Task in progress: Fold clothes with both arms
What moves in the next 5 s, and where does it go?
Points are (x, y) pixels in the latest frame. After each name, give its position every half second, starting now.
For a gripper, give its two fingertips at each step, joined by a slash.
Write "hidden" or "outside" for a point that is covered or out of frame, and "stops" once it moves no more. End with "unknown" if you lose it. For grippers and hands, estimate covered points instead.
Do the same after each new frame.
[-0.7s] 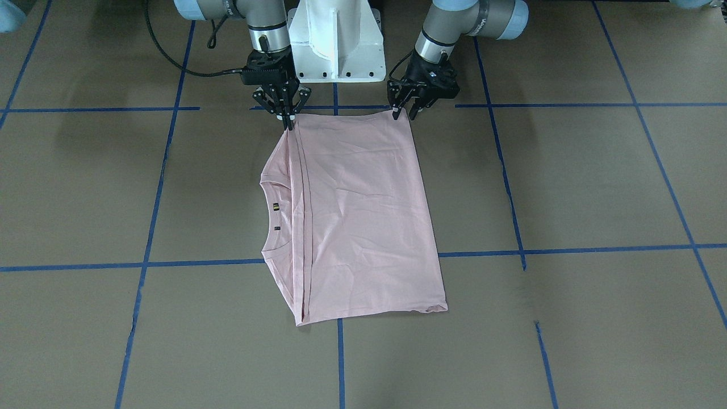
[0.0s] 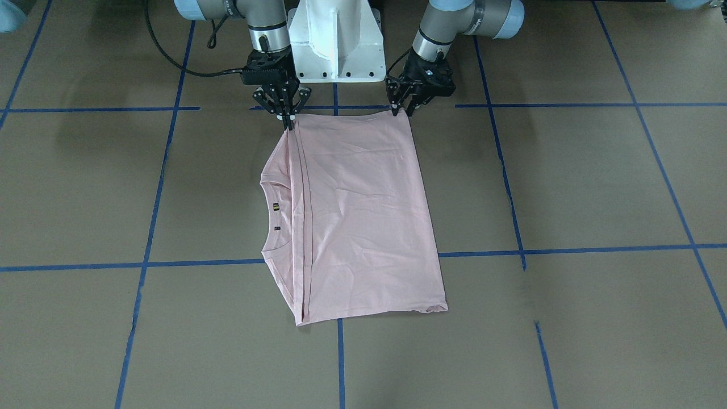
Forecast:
pink T-shirt: (352, 218) (352, 218) (352, 216) (346, 189) (340, 162) (336, 155) (334, 162) (332, 169) (331, 178) (330, 186) (329, 189)
robot's left gripper: (408, 116)/(393, 115) (406, 114)/(393, 113) (400, 111)/(395, 111) (398, 109)/(398, 109) (394, 63)/(393, 63) (386, 28)/(386, 28) (393, 65)/(392, 65) (396, 118)/(396, 118) (400, 169)/(399, 169) (452, 243)/(431, 241) (474, 240)/(428, 232)
robot's right gripper: (291, 130)/(289, 130) (291, 129)/(290, 129) (292, 129)/(290, 129) (293, 128)/(291, 128) (287, 89)/(285, 89) (276, 48)/(274, 48) (277, 76)/(275, 76) (275, 125)/(273, 125) (277, 176)/(275, 176) (277, 268)/(251, 265) (265, 283)/(217, 280)

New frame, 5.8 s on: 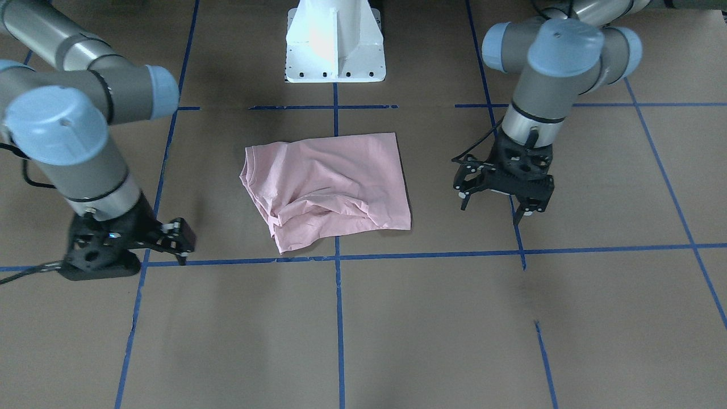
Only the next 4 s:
robot's left gripper: (515, 223)/(467, 209) (661, 221)/(604, 201) outside/(726, 174) outside outside outside outside outside outside
robot's right gripper: (182, 261)/(127, 266) outside outside outside outside stops

